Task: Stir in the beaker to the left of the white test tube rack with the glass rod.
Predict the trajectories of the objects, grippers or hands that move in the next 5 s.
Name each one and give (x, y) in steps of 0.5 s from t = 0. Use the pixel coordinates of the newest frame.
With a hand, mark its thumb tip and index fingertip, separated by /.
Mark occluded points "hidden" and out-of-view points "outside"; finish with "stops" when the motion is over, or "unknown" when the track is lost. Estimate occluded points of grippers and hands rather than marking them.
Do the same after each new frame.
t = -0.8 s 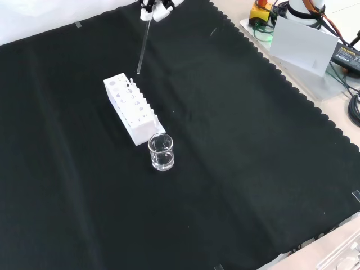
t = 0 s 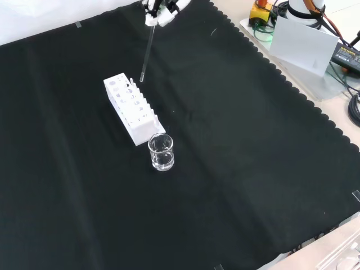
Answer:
glass rod: (148, 48) (155, 60) (162, 72) (168, 86) (174, 100) (174, 107) (169, 108) (166, 110) (161, 115) (157, 119) (157, 123)
white five-fingered robot hand: (161, 22)/(151, 22) (169, 33)/(159, 34) (177, 43)/(167, 46) (184, 56)/(174, 59) (190, 69)/(181, 73) (189, 76)/(180, 81) (184, 77)/(174, 82) (179, 80)/(169, 86) (172, 86)/(163, 91) (166, 91)/(157, 96) (165, 97)/(156, 103)

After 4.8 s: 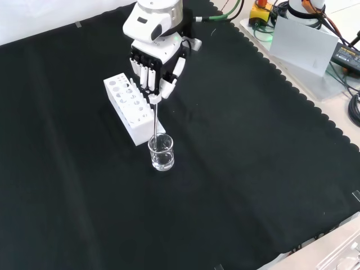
glass rod: (155, 121) (159, 125) (163, 129) (161, 132) (156, 130) (160, 130) (162, 131) (158, 134) (154, 136) (160, 132) (170, 138)
white five-fingered robot hand: (164, 95)/(155, 101) (168, 100)/(159, 106) (171, 106)/(162, 111) (169, 108)/(160, 114) (163, 106)/(154, 112) (167, 106)/(159, 112) (170, 107)/(161, 113) (166, 111)/(157, 117) (161, 115)/(152, 121) (167, 109)/(158, 115) (183, 116)/(175, 122)

